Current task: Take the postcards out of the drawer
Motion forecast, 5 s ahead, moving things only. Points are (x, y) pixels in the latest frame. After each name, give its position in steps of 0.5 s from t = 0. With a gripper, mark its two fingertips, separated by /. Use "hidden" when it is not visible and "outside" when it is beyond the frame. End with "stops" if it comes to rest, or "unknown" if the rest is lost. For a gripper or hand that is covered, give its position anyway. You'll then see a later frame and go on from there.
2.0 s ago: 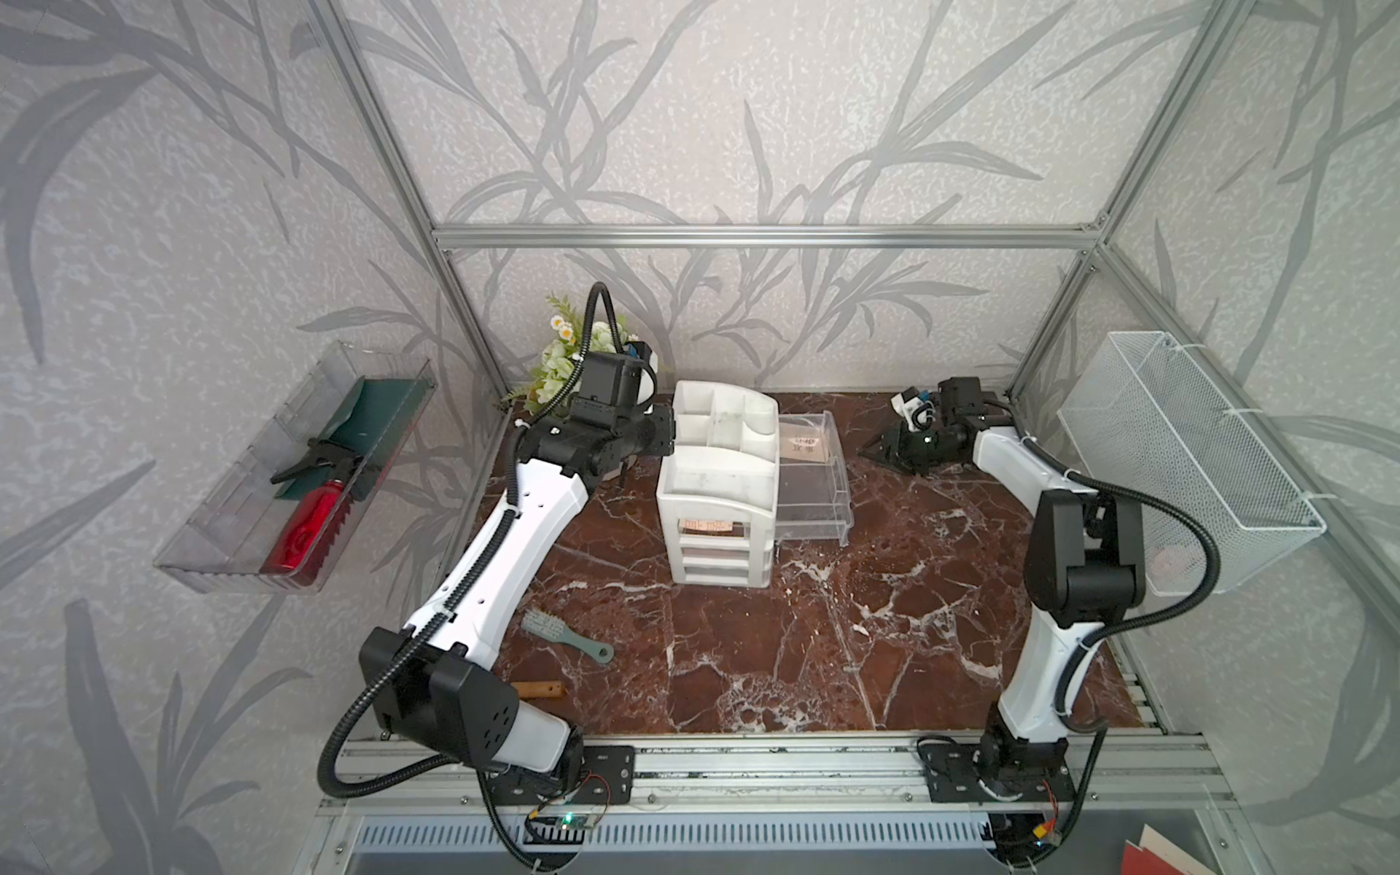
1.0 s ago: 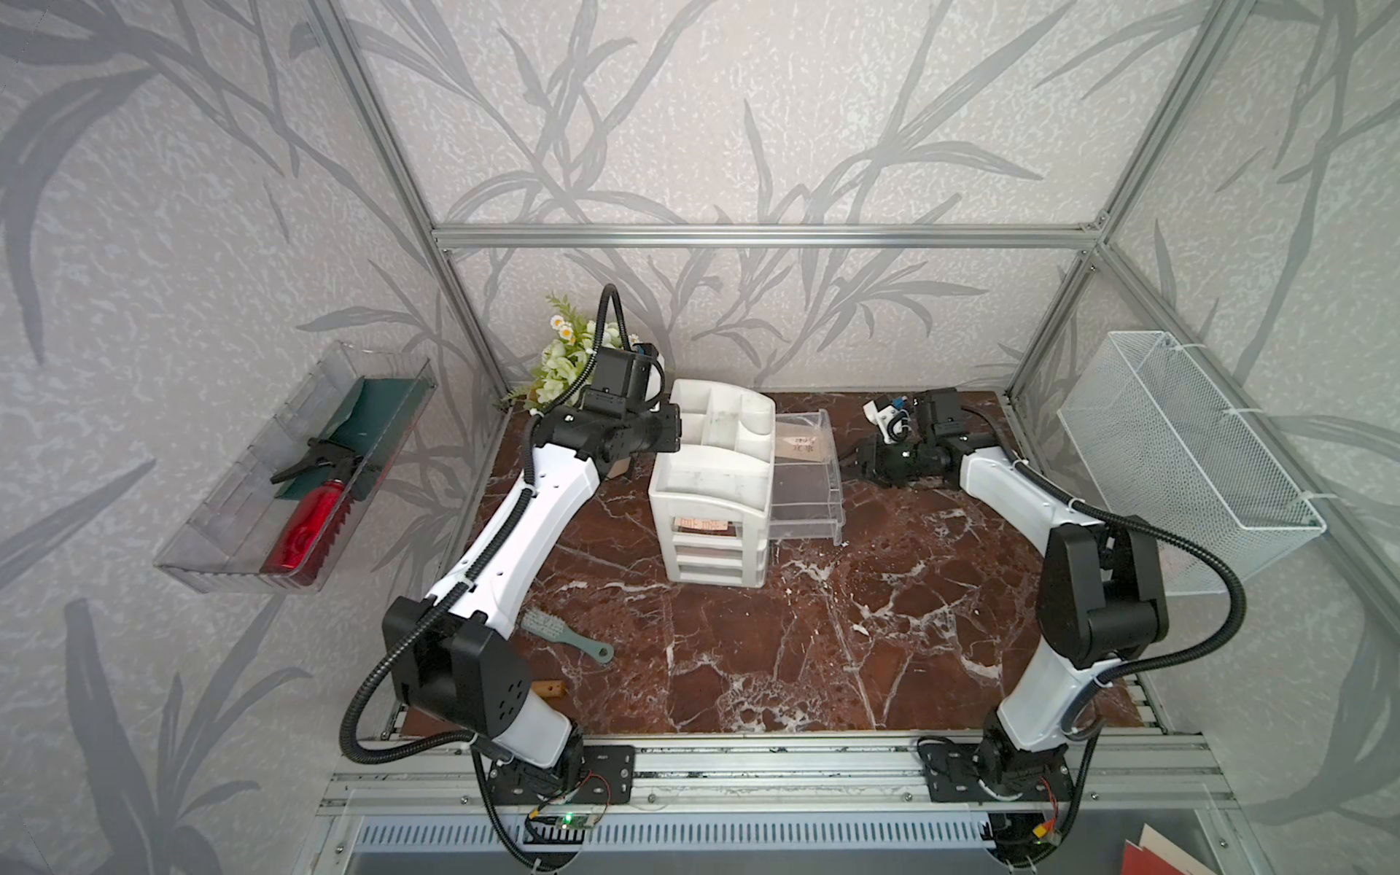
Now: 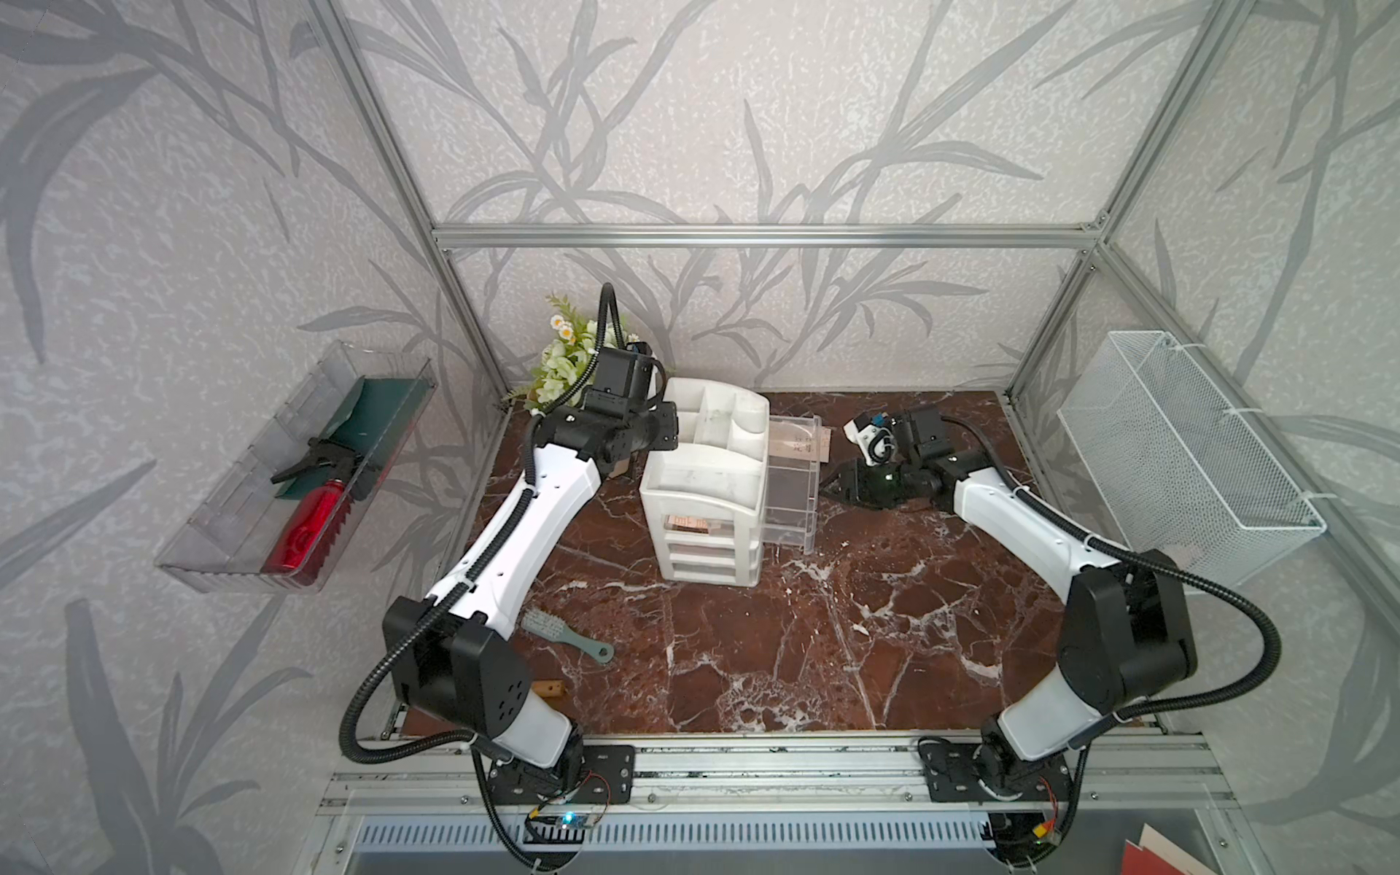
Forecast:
clear plastic drawer: (774, 479) (751, 481) (732, 481) (725, 481) (719, 484) (713, 488) stops
robot's right gripper: (816, 491)/(830, 494) (800, 498)/(813, 501) (773, 497)/(786, 500) (775, 498)/(786, 502) (783, 511)/(793, 518) (775, 503)/(782, 514) (770, 494)/(772, 506) (761, 499)/(763, 512) stops

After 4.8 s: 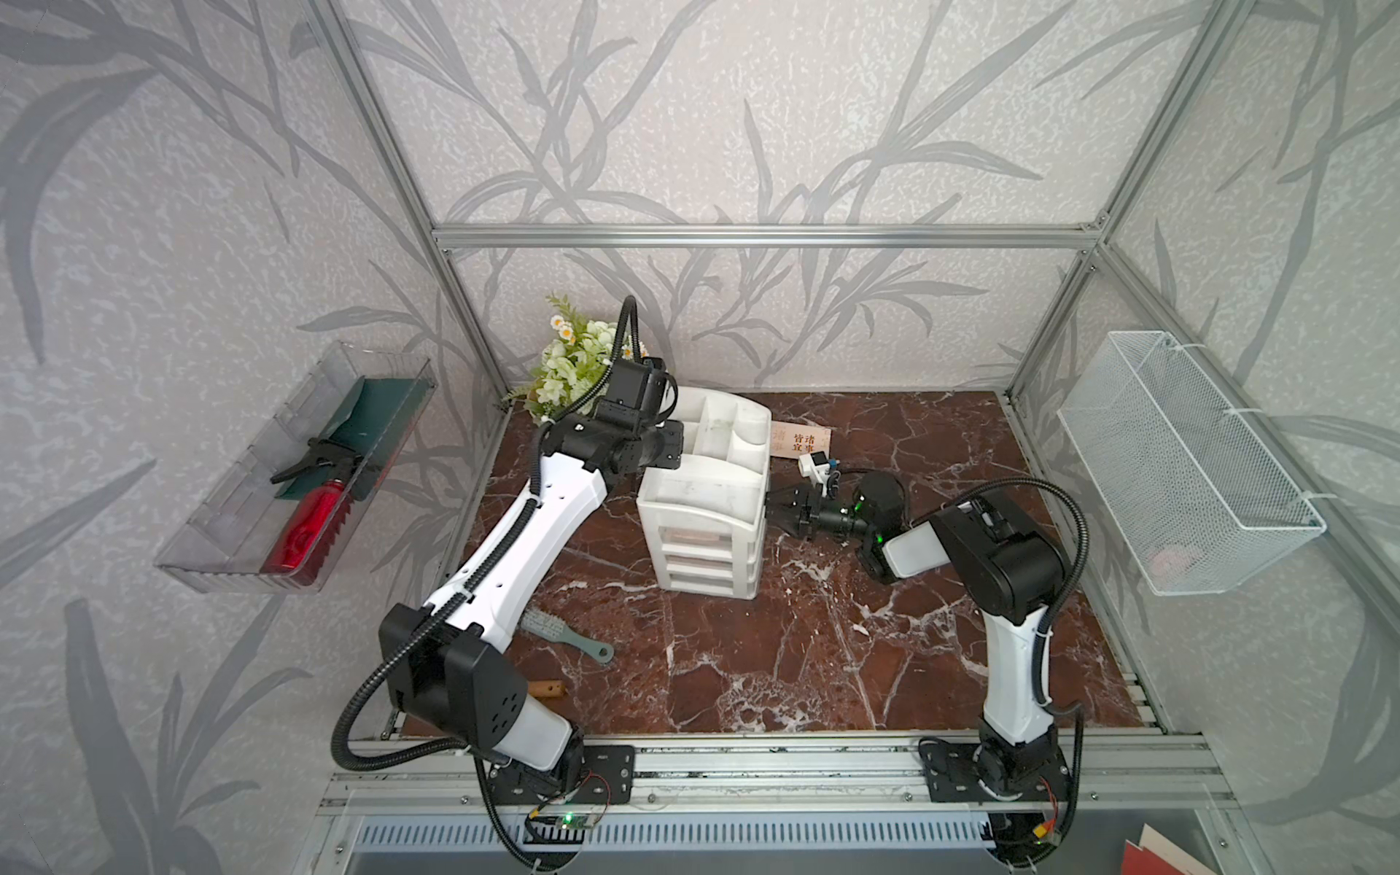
clear plastic drawer: (713, 510) (717, 510) (723, 510) (737, 511) (752, 512) stops
beige postcard with red characters: (696, 507) (699, 507) (705, 507) (718, 507) (733, 507) (746, 507) hidden hidden hidden hidden hidden
robot's right gripper: (758, 499)/(758, 510) (764, 498)/(764, 510) (772, 498)/(771, 510) (784, 495)/(784, 508) (803, 492)/(802, 505) (822, 486)/(819, 498) (823, 498)/(820, 512) (804, 511)/(802, 525) stops

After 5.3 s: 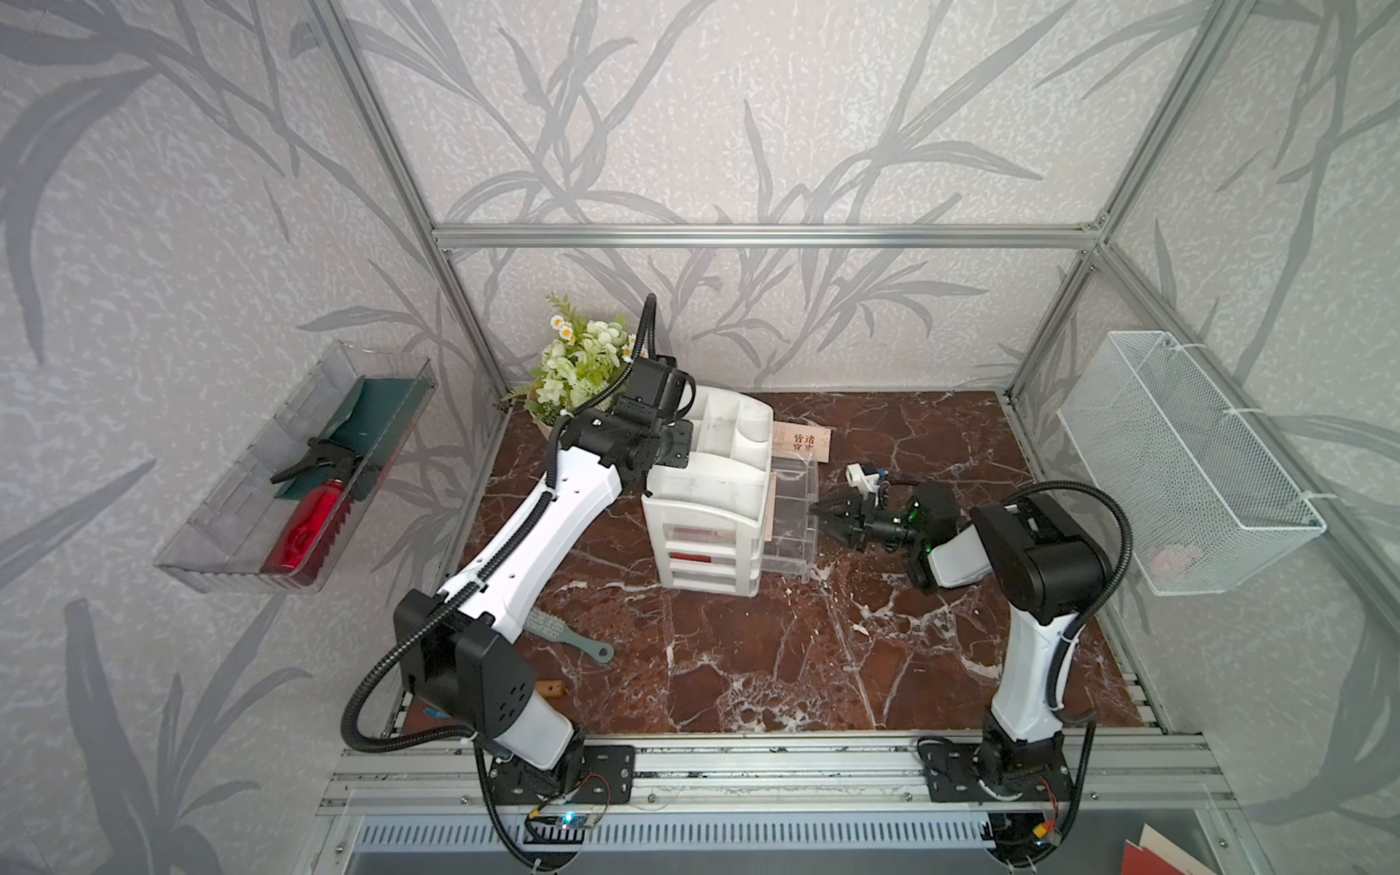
robot's right gripper: (811, 508)/(810, 517) (829, 509)/(827, 518) (832, 514)/(831, 523) (836, 511)/(834, 523) (848, 490)/(856, 500) (844, 487)/(864, 494) (793, 491)/(813, 493) (779, 504)/(797, 506) (773, 500)/(791, 502) stops

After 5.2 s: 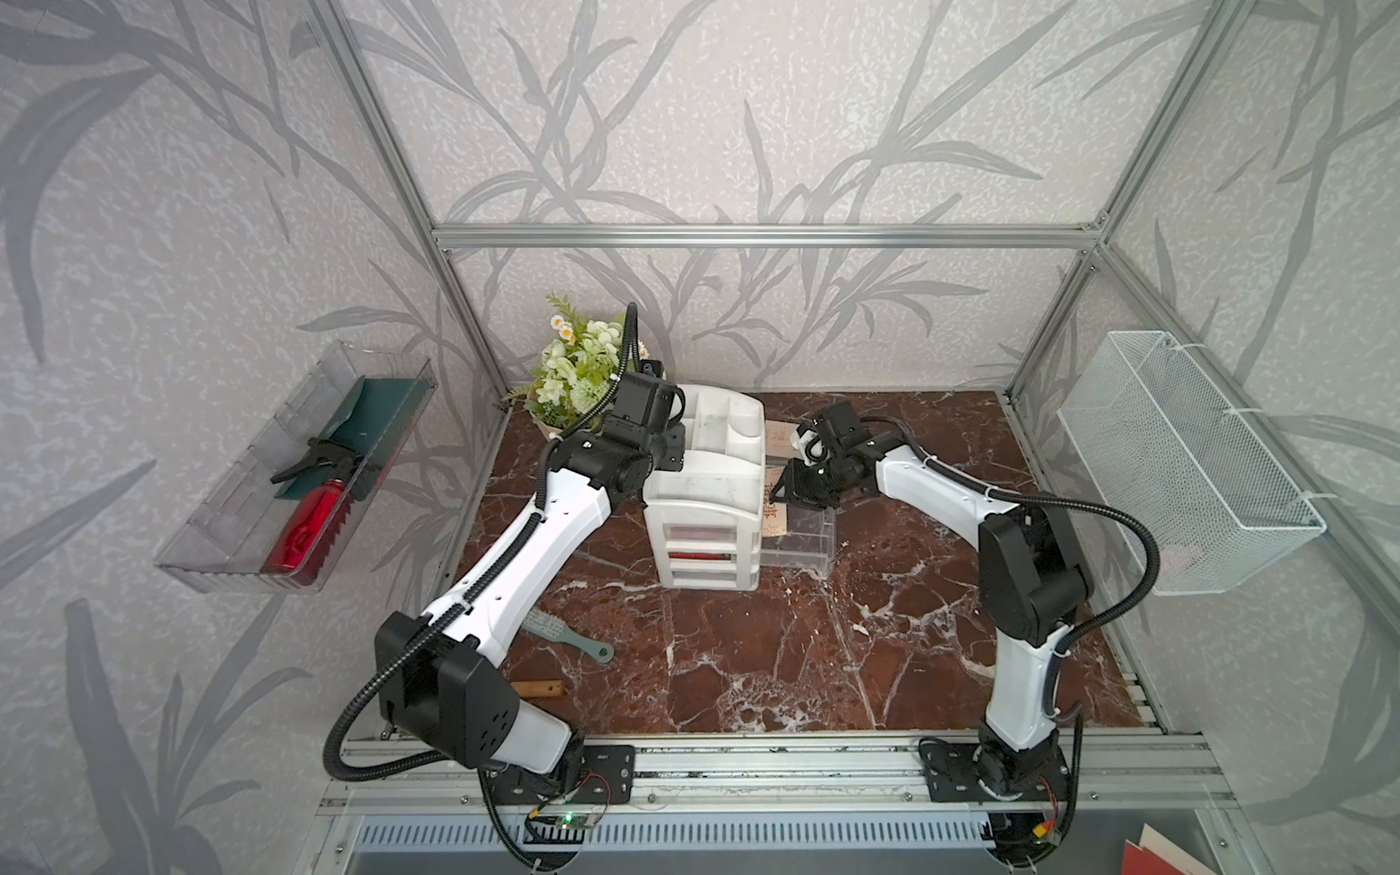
beige postcard with red characters: (768, 501) (766, 494) (766, 494) (781, 470) (810, 475) (825, 494) (795, 535) (779, 542) (772, 541) (774, 524) (784, 484)
robot's left gripper: (656, 436)/(660, 437) (656, 436)/(660, 437) (656, 436)/(660, 436) (644, 431)/(661, 434) (647, 421)/(670, 427) (678, 456)/(701, 471) (725, 489)/(739, 509) (748, 517)/(757, 535) (755, 531)/(755, 533) (752, 519)/(752, 520) (762, 459)/(763, 460)
robot's right gripper: (769, 498)/(782, 502) (765, 498)/(771, 499) (767, 498)/(768, 499) (797, 471)/(797, 472) (840, 431)/(841, 430) (840, 494)/(840, 493) (809, 532)/(809, 531) (792, 535)/(792, 534) (792, 534)/(793, 533) (810, 497)/(818, 474) (833, 449)/(848, 440)

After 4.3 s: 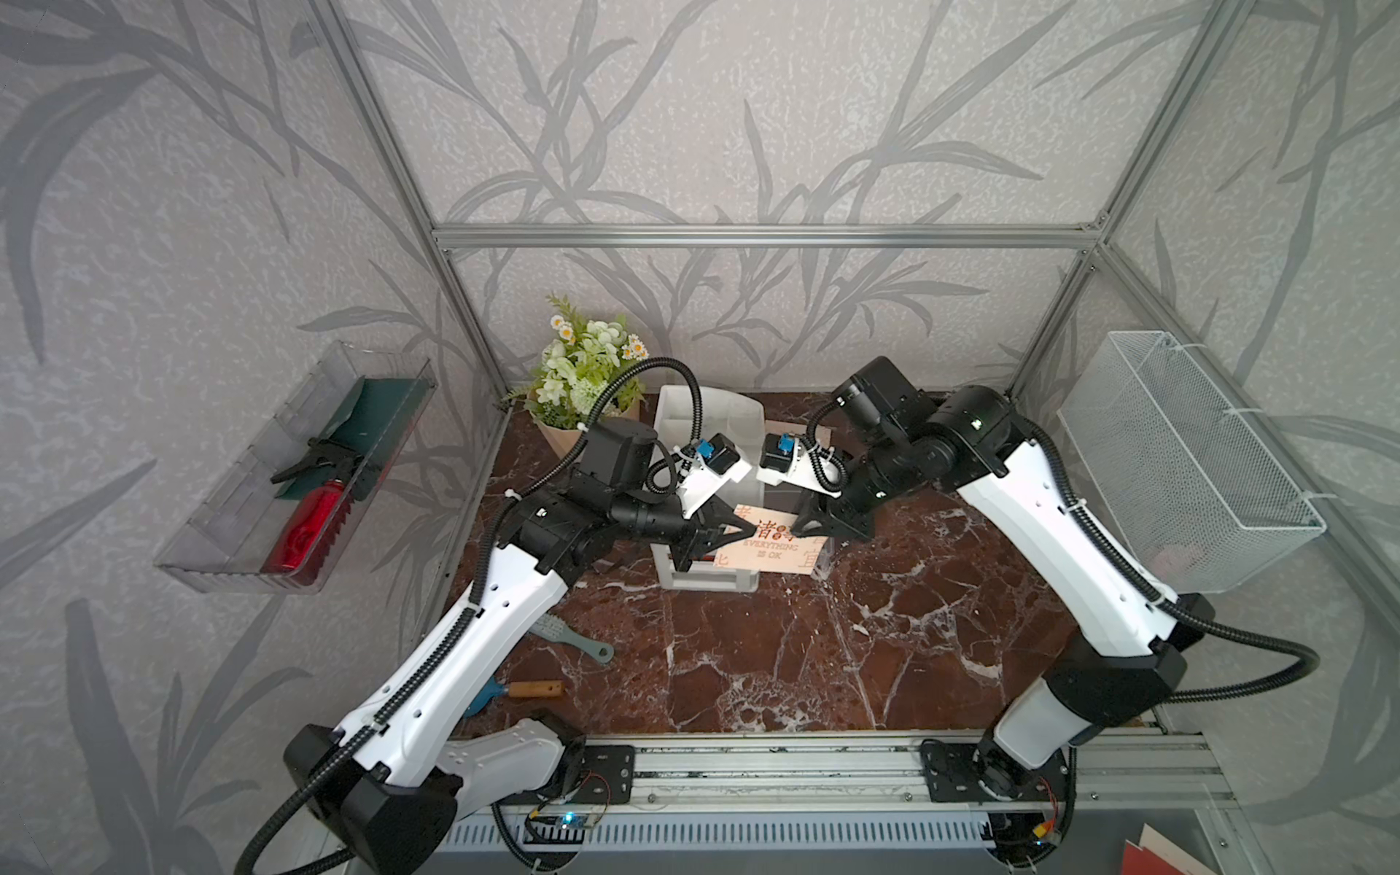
beige postcard with red characters: (770, 540) (780, 500) (790, 460) (797, 440) (797, 435) (794, 431) (844, 402) (868, 410) (867, 417) (871, 439) (870, 436)
robot's left gripper: (754, 530)/(755, 531) (755, 474)/(756, 475) (768, 447)/(770, 447) (774, 440)/(775, 441) (769, 432)/(770, 433) (757, 422)/(771, 430) (698, 419)/(717, 426) (622, 434)/(644, 436) (614, 444)/(637, 446) stops
robot's right gripper: (795, 533)/(797, 517) (841, 453)/(857, 439) (823, 438)/(834, 433) (822, 429)/(826, 425) (822, 429)/(823, 428) (823, 427)/(823, 427) (869, 389)/(870, 389) (885, 410)/(886, 410) (882, 412)/(883, 413) (885, 432)/(886, 432) (886, 429)/(890, 432)

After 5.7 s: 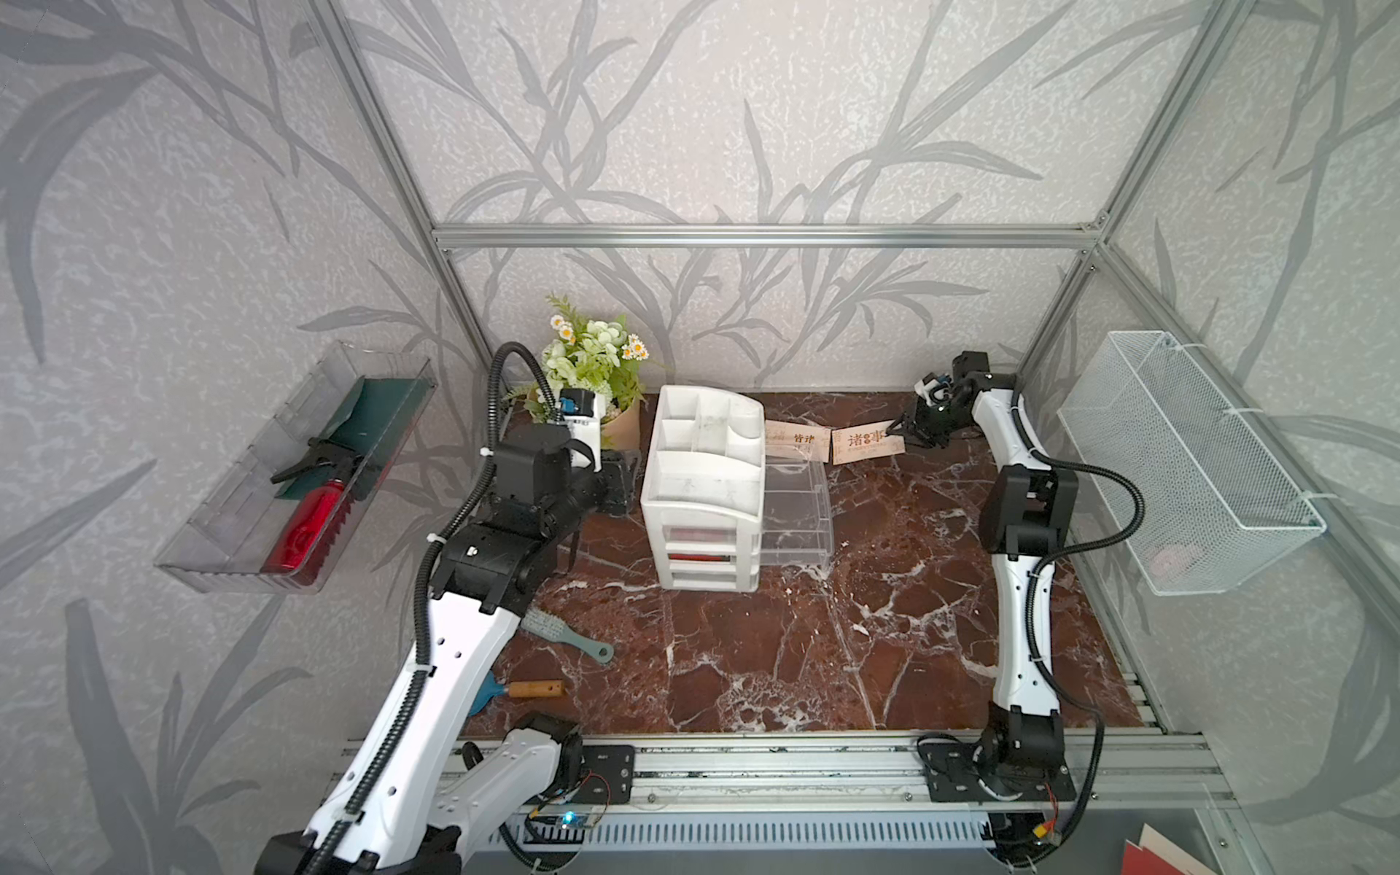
robot's right gripper: (888, 431)/(897, 438) (895, 431)/(906, 440) (885, 447)/(896, 454) (846, 453)/(855, 458) (825, 471)/(831, 474) (825, 461)/(832, 464) (825, 455)/(832, 458) (827, 470)/(834, 473) (830, 465)/(837, 469) (830, 459)/(837, 462) (846, 465)/(854, 469)

